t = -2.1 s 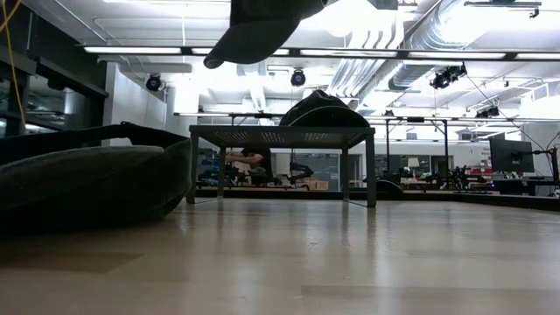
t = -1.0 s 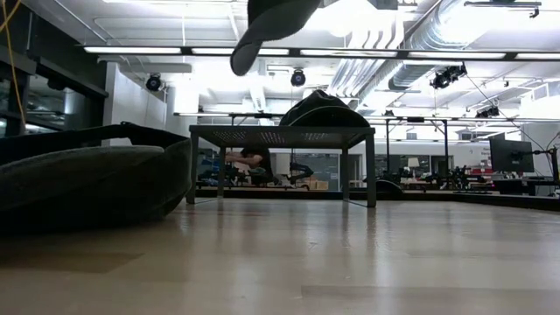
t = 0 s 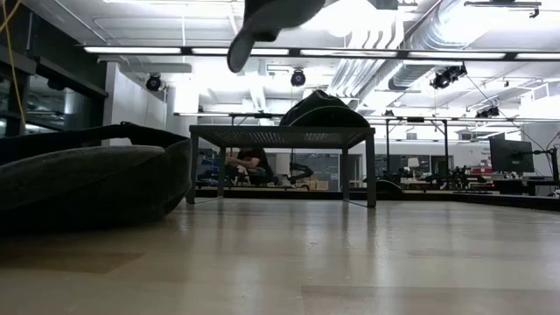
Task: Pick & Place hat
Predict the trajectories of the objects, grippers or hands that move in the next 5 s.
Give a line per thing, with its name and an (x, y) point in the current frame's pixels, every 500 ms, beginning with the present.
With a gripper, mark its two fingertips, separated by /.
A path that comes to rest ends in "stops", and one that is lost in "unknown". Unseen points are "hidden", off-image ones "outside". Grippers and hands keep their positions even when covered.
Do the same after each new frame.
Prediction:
gray baseball cap: (276, 14) (274, 14) (271, 16) (267, 19) (264, 20) (256, 19) (240, 24) (238, 53) (247, 80) (251, 91) (251, 101)
robot's left gripper: outside outside outside outside outside outside outside (244, 39)/(244, 39) (248, 58)/(248, 58) (255, 75)/(255, 75) (255, 81)/(255, 81)
robot's right gripper: outside outside outside outside outside outside outside outside/(354, 2) stops

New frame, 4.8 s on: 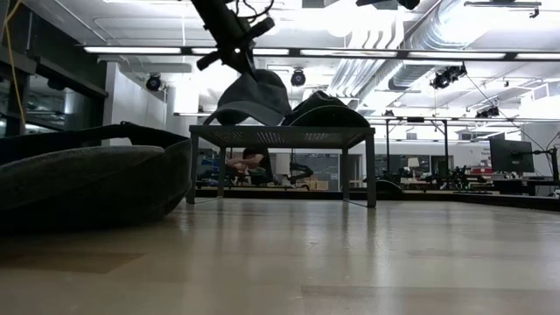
robot's left gripper: (256, 81)/(256, 81) (255, 85)/(255, 85) (252, 86)/(258, 84) (252, 79)/(261, 75) (253, 57)/(261, 52) (242, 12)/(247, 5) outside outside (110, 62)/(119, 54) (51, 119)/(67, 118) (28, 132)/(43, 132)
robot's right gripper: outside/(355, 5) outside/(355, 5) outside/(355, 5) outside/(355, 5) outside/(355, 4) outside outside outside/(340, 4) outside outside outside

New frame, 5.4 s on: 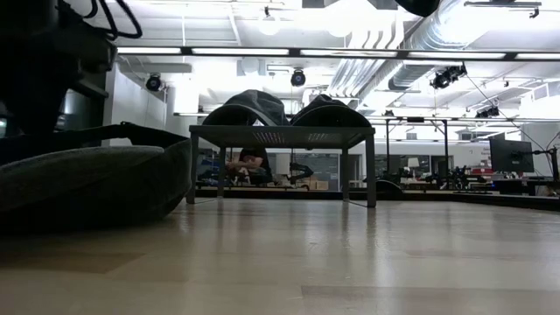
black baseball cap: (86, 179) (86, 179) (86, 179) (86, 179) (86, 179) (105, 146) (169, 58) (152, 9) (141, 3) (175, 3) (209, 3)
robot's left gripper: (32, 137)/(44, 138) (20, 162)/(33, 162) (38, 151)/(51, 150) (39, 149)/(48, 148) (43, 148)/(43, 148) (116, 81)/(116, 81) outside outside outside outside outside

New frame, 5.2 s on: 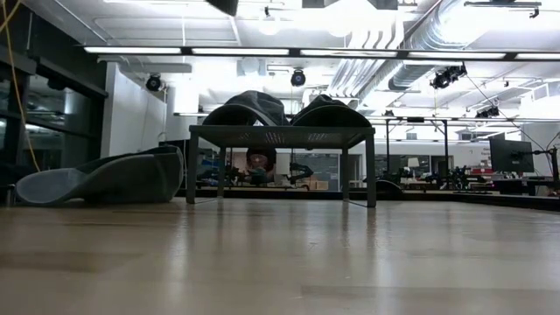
black baseball cap: (223, 3) (217, 4) (218, 4) (248, 3) (276, 4) (272, 10) (273, 7) (274, 7) (275, 7) (281, 8) (288, 8)

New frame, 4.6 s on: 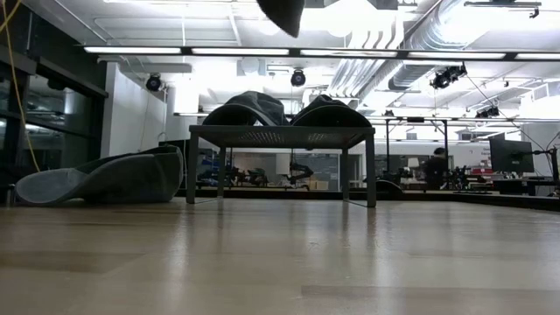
black baseball cap: (283, 8) (290, 8) (296, 9) (306, 9) (324, 8) (339, 10) (334, 26) (329, 42) (332, 35) (333, 41) (330, 57)
robot's right gripper: outside outside outside outside outside outside outside (341, 6)/(342, 7) outside (340, 17)/(341, 19) (336, 24)/(337, 26)

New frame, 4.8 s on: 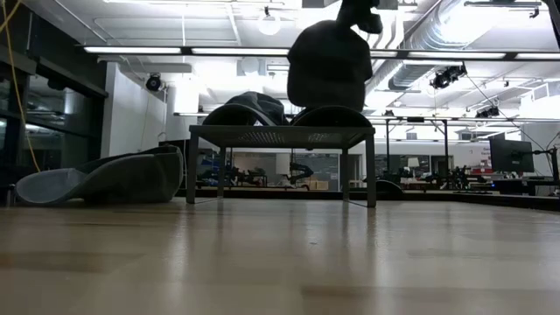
black baseball cap: (329, 65) (332, 45) (339, 42) (341, 54) (341, 46) (343, 37) (345, 44) (346, 51) (342, 56) (339, 57) (337, 47)
robot's right gripper: (334, 29)/(335, 30) (343, 5)/(343, 7) (350, 0)/(350, 2) (349, 12)/(349, 14) outside outside outside outside/(356, 1) (349, 18)/(349, 20) (348, 14)/(348, 16) outside/(351, 1)

